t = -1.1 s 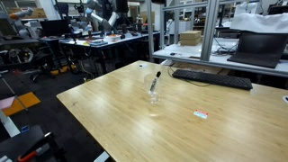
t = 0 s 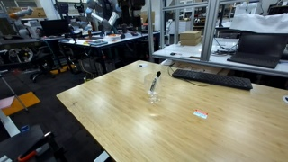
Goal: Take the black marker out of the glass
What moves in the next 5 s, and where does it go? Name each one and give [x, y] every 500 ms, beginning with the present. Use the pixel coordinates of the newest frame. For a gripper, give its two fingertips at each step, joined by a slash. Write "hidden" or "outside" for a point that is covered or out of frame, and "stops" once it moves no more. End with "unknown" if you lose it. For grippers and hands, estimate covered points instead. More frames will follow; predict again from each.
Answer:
black marker: [155, 83] [155, 83] [155, 83] [155, 83] [155, 83] [155, 83] [155, 83] [155, 83] [155, 83] [155, 82] [154, 70]
gripper: [138, 26]/[128, 24] [139, 43]/[133, 40] [144, 55]/[138, 51] [145, 60]/[139, 56] [153, 78]/[148, 70] [153, 76]/[149, 69] [152, 75]/[150, 71] [154, 76]/[153, 74] [158, 80]/[156, 77] [158, 81]/[157, 79] [158, 66]/[157, 65]

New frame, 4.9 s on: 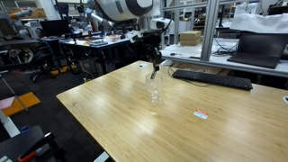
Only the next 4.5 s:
black marker: [155, 72] [150, 58] [160, 95] [169, 115] [171, 115] stops
gripper: [158, 70]/[156, 68] [156, 52]/[154, 52] [166, 95]/[162, 93] [175, 112]/[172, 110] [179, 110]/[171, 106] [185, 90]/[172, 85] [178, 75]/[168, 71] [171, 70]/[163, 65] [167, 70]/[161, 64] [162, 71]/[157, 65]

